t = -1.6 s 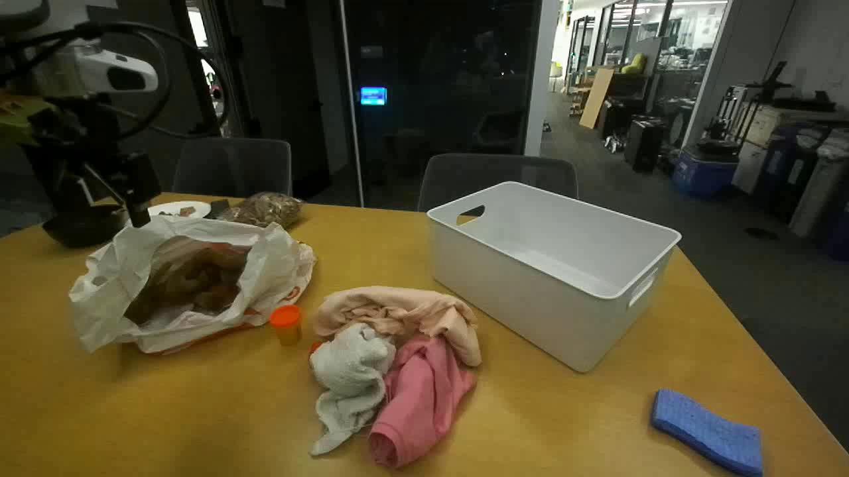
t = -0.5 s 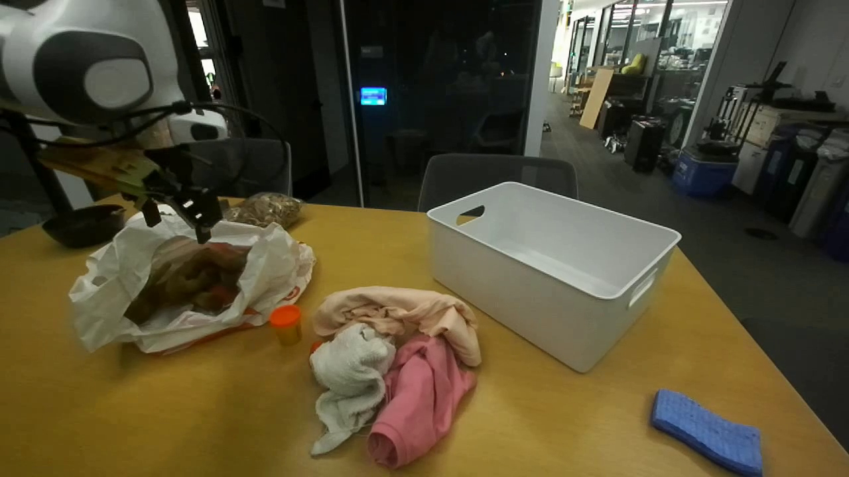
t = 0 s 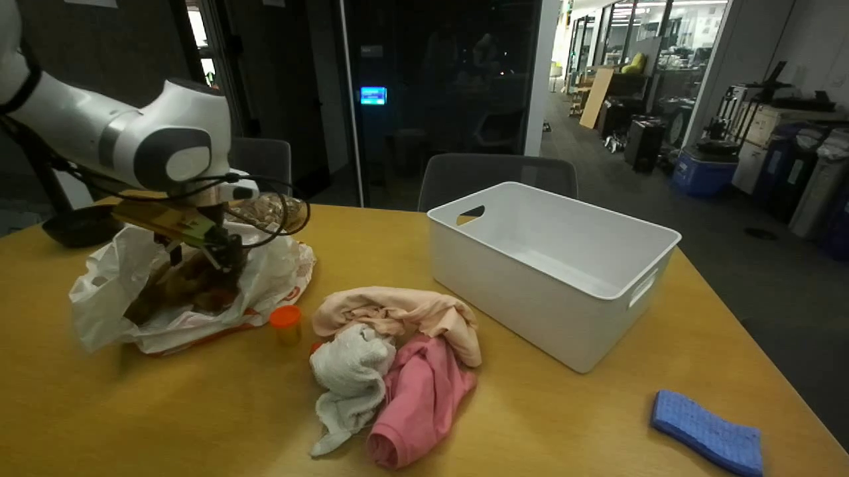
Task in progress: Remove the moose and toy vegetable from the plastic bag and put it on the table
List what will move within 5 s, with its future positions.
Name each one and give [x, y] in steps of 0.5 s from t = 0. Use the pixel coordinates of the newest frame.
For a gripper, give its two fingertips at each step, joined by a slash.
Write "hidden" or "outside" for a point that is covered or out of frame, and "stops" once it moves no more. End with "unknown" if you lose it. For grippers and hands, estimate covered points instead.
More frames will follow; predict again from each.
brown plush moose: [188, 282] [202, 280] [214, 277] [220, 265] [216, 237] [239, 224] [300, 230] [371, 240] [397, 284] stops
red toy vegetable with green leaves: [212, 297] [227, 290] [240, 285] [245, 280] stops
white plastic bag: [191, 286] [208, 277] [221, 271] [226, 268] [224, 267] [233, 272] [236, 278] stops
gripper: [222, 279]/[179, 265] [244, 279]/[206, 269] [242, 271]/[228, 267] [243, 254]/[238, 253] [228, 208]/[222, 206] [231, 194]/[225, 195] [298, 203]/[293, 207] [367, 179]/[360, 188] [351, 182]/[326, 199] [306, 190]/[271, 191] [265, 250]/[225, 238]

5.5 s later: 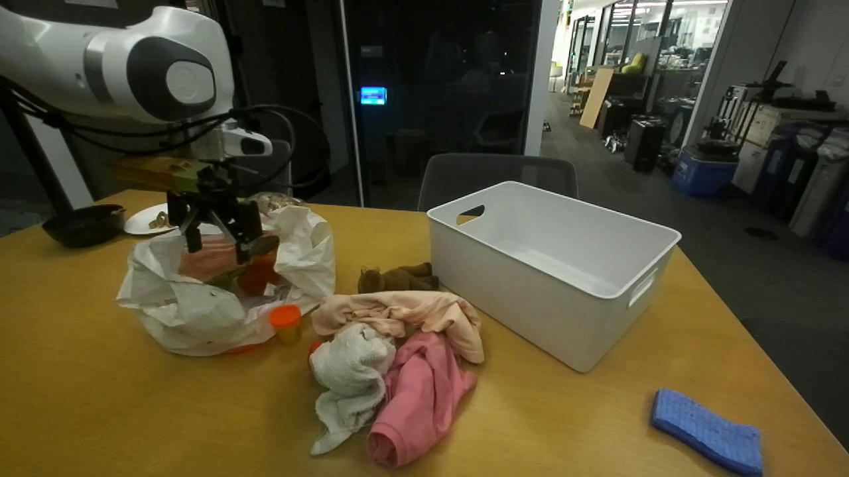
gripper: [244, 263]/[199, 253] [233, 278]/[183, 269] [266, 286]/[219, 284] [266, 290]/[220, 289] [274, 297]/[245, 296] [261, 302]/[242, 302] [265, 307]/[229, 308] [255, 304]/[247, 304] [251, 290]/[251, 290] [248, 255]/[247, 255] [249, 257]/[228, 255]

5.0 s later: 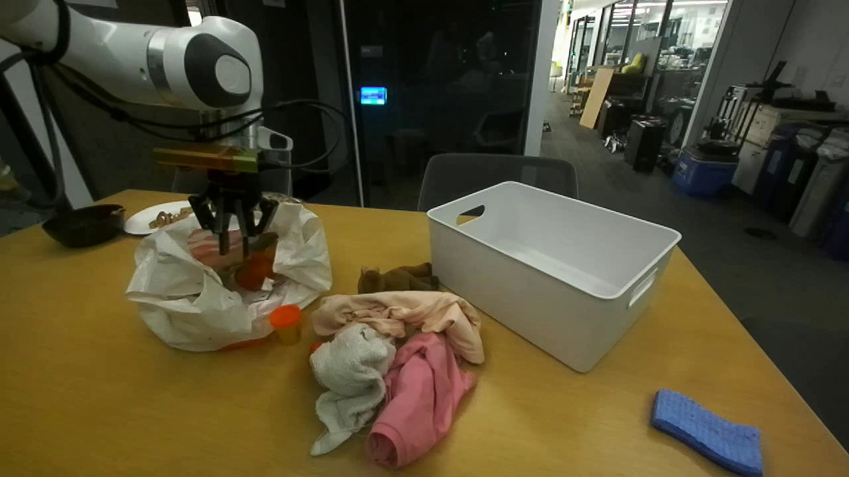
gripper: [249, 257]/[228, 255] [264, 276]/[218, 272] [236, 264]/[190, 252] [238, 287]/[192, 279] [226, 286]/[200, 283] [223, 283]/[222, 282] [232, 271]/[227, 270] [233, 272]/[215, 269] [242, 277]/[213, 273] [259, 287]/[214, 280] [261, 294]/[226, 288]

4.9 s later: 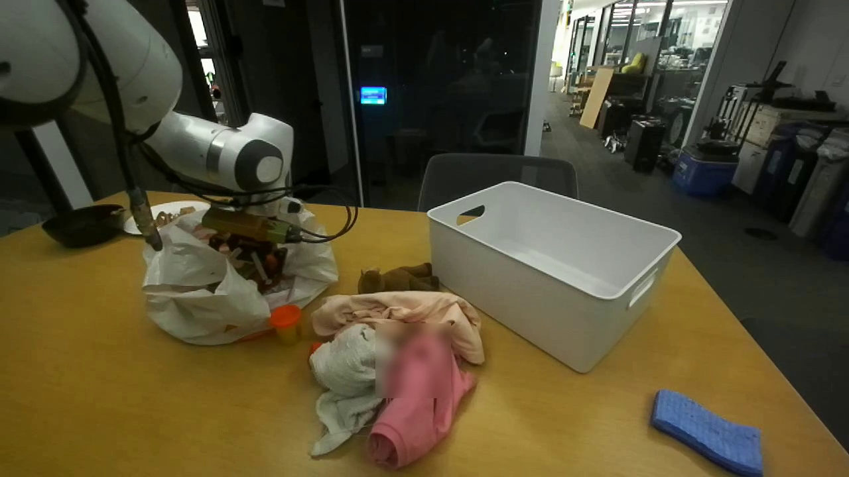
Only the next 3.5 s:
red toy vegetable with green leaves: [255, 278] [255, 276] [256, 273] [271, 235] [282, 201] [287, 238] [291, 285] [296, 333]
gripper: [262, 294]/[224, 288] [253, 291]/[240, 289] [249, 281]/[245, 280] [270, 238]/[266, 238] [282, 199]/[279, 200] [288, 207]/[285, 209] [327, 259]/[317, 261] [290, 210]/[262, 209]

